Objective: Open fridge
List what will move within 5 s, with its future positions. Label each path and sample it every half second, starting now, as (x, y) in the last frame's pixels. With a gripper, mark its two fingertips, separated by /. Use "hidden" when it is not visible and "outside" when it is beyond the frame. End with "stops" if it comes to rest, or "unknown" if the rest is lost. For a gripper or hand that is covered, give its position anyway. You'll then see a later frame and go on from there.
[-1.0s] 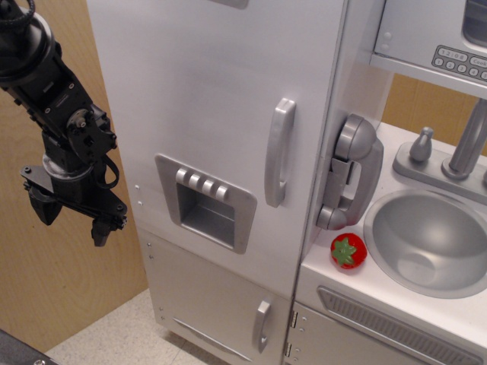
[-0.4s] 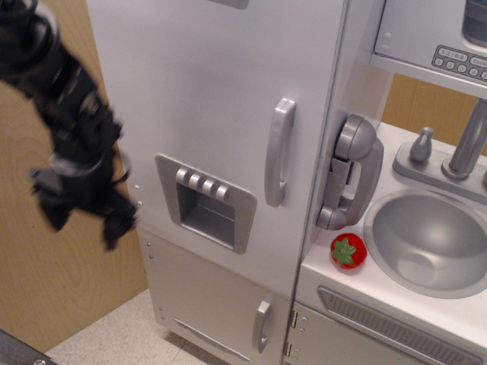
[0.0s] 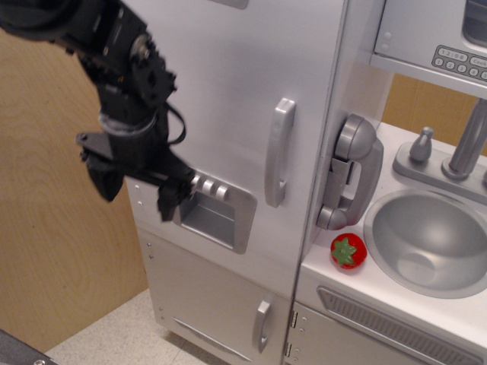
silver upper fridge door: (218, 131) (218, 131) (218, 131) (218, 131) (217, 132) (191, 143) (170, 154) (175, 151) (177, 151) (168, 155) (154, 161)
black robot gripper: (109, 201)/(166, 221) (173, 180)/(231, 202) (237, 160)/(296, 183) (248, 150)/(297, 168) (260, 157)/(281, 163) (186, 191)/(221, 207) (145, 232)/(202, 263) (207, 265)/(268, 301) (272, 248)/(336, 280) (260, 226)/(320, 263) (225, 226)/(282, 263)

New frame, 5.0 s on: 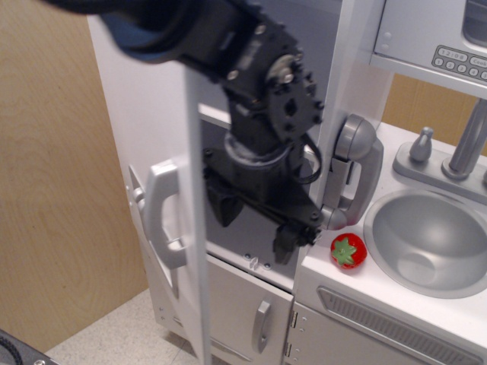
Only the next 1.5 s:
silver upper fridge door: (154, 161) (120, 172) (65, 172) (58, 163)
black robot gripper: (225, 226)/(282, 263) (163, 236)/(218, 279) (87, 217)/(139, 253) (58, 198)/(113, 221)

